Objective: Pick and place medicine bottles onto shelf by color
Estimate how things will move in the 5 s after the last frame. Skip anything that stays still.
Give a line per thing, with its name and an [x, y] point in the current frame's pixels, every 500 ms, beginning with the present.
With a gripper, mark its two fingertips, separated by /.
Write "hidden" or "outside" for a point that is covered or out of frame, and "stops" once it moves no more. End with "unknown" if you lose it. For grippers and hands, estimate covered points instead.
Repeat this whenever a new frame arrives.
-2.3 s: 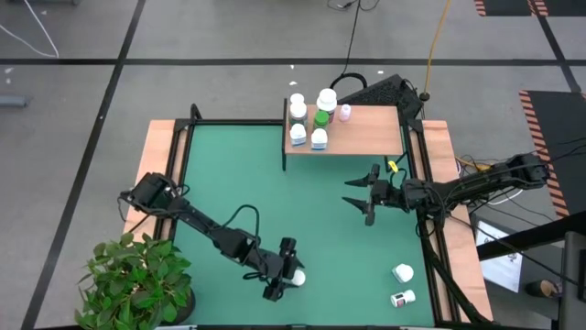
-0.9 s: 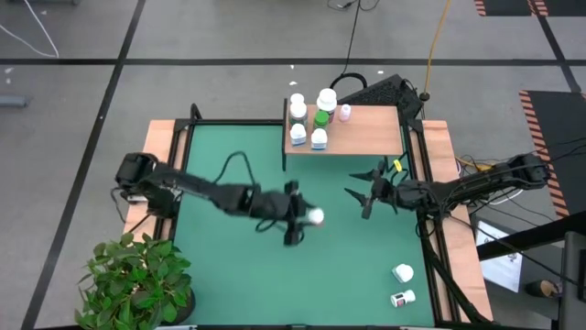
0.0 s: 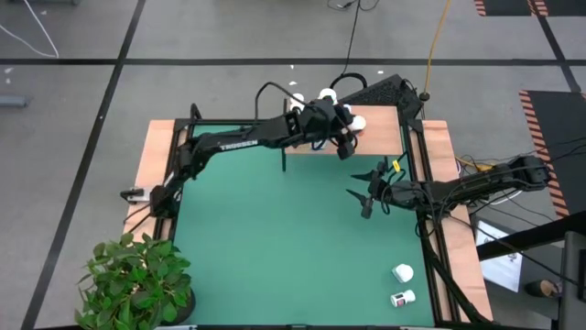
orange pill bottle with white cap: [355, 126] [345, 115] [345, 119] [349, 123] [351, 134] [352, 147] [354, 158] [357, 162] [356, 150] [351, 133] [348, 126]
robot's left gripper: [355, 117]/[360, 129] [344, 110]/[350, 120] [342, 114]/[348, 125] [349, 116]/[354, 127] [349, 123]/[352, 135] [352, 139]/[352, 152] [357, 151]/[356, 165] [359, 154]/[359, 167] [348, 133]/[353, 156] [324, 123]/[333, 142] [326, 147]/[332, 163]
robot's right gripper: [346, 189]/[351, 177] [346, 187]/[351, 175] [346, 187]/[351, 175] [346, 187]/[351, 175] [346, 185]/[351, 173] [356, 166]/[367, 151] [353, 169]/[361, 153] [351, 170]/[357, 157] [353, 155]/[358, 145] [342, 129]/[348, 121] [342, 128]/[347, 120]

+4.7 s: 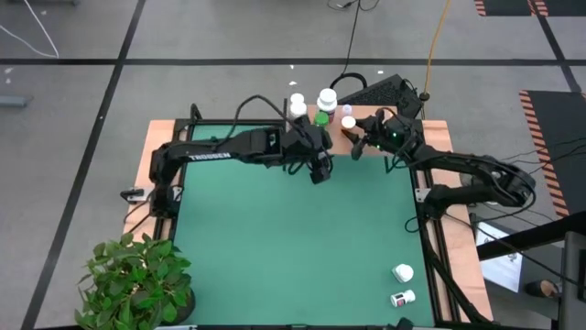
robot's left gripper: [326, 136]/[333, 153] [327, 161]/[332, 178] [312, 196]/[316, 213] [308, 208]/[311, 225] [305, 179]/[310, 195] [287, 127]/[293, 145] [275, 118]/[282, 136] [286, 122]/[292, 138] [300, 143]/[306, 159] [295, 152]/[300, 168] [303, 159]/[307, 174]
robot's right gripper: [342, 129]/[348, 120] [341, 128]/[349, 117] [349, 135]/[357, 121] [347, 183]/[348, 166] [346, 201]/[347, 185] [342, 180]/[346, 167] [360, 193]/[366, 179] [352, 203]/[353, 187] [363, 209]/[366, 194] [382, 226]/[391, 215] [395, 247]/[406, 238]

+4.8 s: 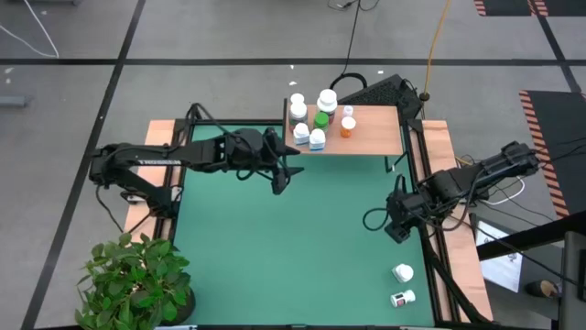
white bottle with blue label: [403, 273] [403, 273] hidden [404, 274] [393, 240] [383, 206] [367, 183] [343, 179] [325, 180] [316, 189] [317, 186]
robot's left gripper: [300, 152]/[304, 168] [307, 164]/[311, 180] [310, 163]/[313, 179] [310, 165]/[313, 181] [310, 166]/[313, 182] [310, 165]/[313, 181] [309, 166]/[313, 181] [311, 164]/[315, 180] [313, 175]/[314, 196] [314, 180]/[317, 201] [316, 186]/[318, 195]
robot's right gripper: [396, 237]/[408, 227] [401, 263]/[411, 252] [399, 275]/[411, 264] [398, 278]/[411, 267] [404, 275]/[412, 269] [391, 235]/[397, 227] [366, 169]/[369, 159] [349, 170]/[349, 160] [332, 182]/[332, 172] [320, 193]/[319, 181] [321, 193]/[320, 180]

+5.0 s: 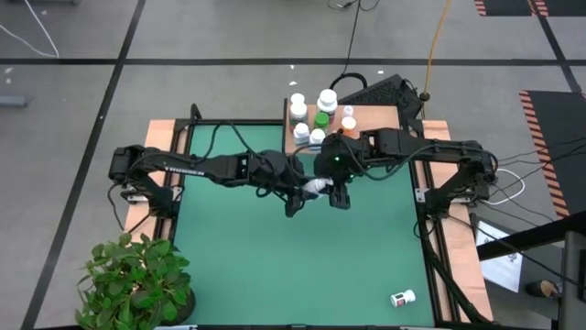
white bottle with blue label: [317, 186] [324, 174] [327, 167] [330, 163] [341, 151] [346, 142] stops
robot's left gripper: [316, 186]/[318, 195] [328, 172]/[329, 181] [330, 166]/[331, 176] [330, 167]/[330, 176] [315, 168]/[323, 185] [314, 169]/[323, 186] [314, 169]/[322, 186] [314, 168]/[322, 185] [313, 169]/[321, 186] [313, 169]/[321, 187] [314, 173]/[321, 194]
robot's right gripper: [321, 193]/[320, 180] [330, 172]/[331, 154] [329, 171]/[328, 158] [328, 169]/[328, 161] [342, 157]/[344, 148] [343, 146]/[346, 137] [345, 143]/[347, 134] [345, 143]/[349, 130] [355, 150]/[359, 136] [357, 194]/[359, 180] [389, 253]/[389, 239]

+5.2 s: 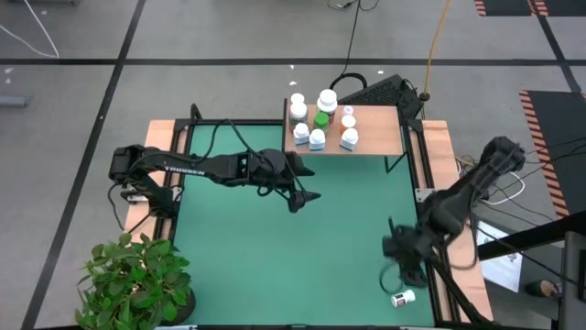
small white bottle with dark label: [403, 298] [403, 298] [401, 295] [390, 272] [352, 237] [335, 221] [333, 218] [330, 214] [338, 181] [339, 156] [342, 141]
robot's left gripper: [315, 174]/[321, 195] [310, 181]/[316, 203] [310, 183]/[315, 205] [312, 186]/[318, 207] [327, 208]/[331, 223] [328, 207]/[333, 223] [329, 208]/[334, 220] [329, 213]/[332, 218] [340, 186]/[341, 189] [337, 147]/[334, 151] [336, 149]/[333, 153]
robot's right gripper: [400, 276]/[398, 261] [410, 306]/[404, 289] [407, 303]/[403, 290] [395, 283]/[394, 273] [354, 243]/[355, 235] [333, 229]/[334, 221] [328, 225]/[328, 218] [327, 225]/[328, 218] [345, 196]/[347, 182] [348, 166]/[353, 146] [343, 161]/[347, 147]

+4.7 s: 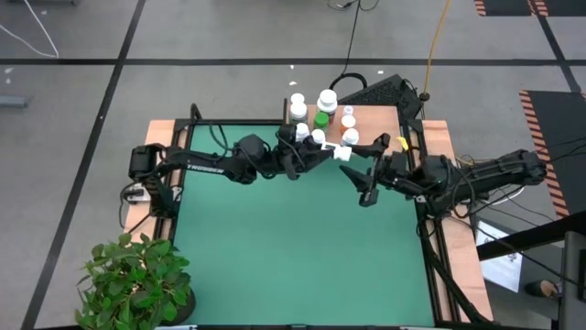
small white bottle with dark label: [337, 151] [346, 135] [355, 118] [369, 101] [368, 109] hidden hidden [367, 114] stops
robot's left gripper: [336, 147]/[333, 152] [337, 149]/[333, 153] [341, 160]/[335, 173] [336, 180]/[335, 194] [310, 174]/[312, 186] [304, 174]/[307, 184] [295, 158]/[298, 167] [285, 155]/[285, 156] [277, 180]/[277, 181] [257, 174]/[257, 174] [250, 174]/[250, 174]
robot's right gripper: [342, 165]/[347, 146] [343, 158]/[346, 148] [351, 135]/[355, 124] [368, 106]/[374, 99] [363, 112]/[368, 106] [363, 114]/[369, 107] [367, 110]/[378, 100] [367, 142]/[368, 134] [363, 192]/[363, 192] [382, 188]/[382, 188] [379, 192]/[379, 192]

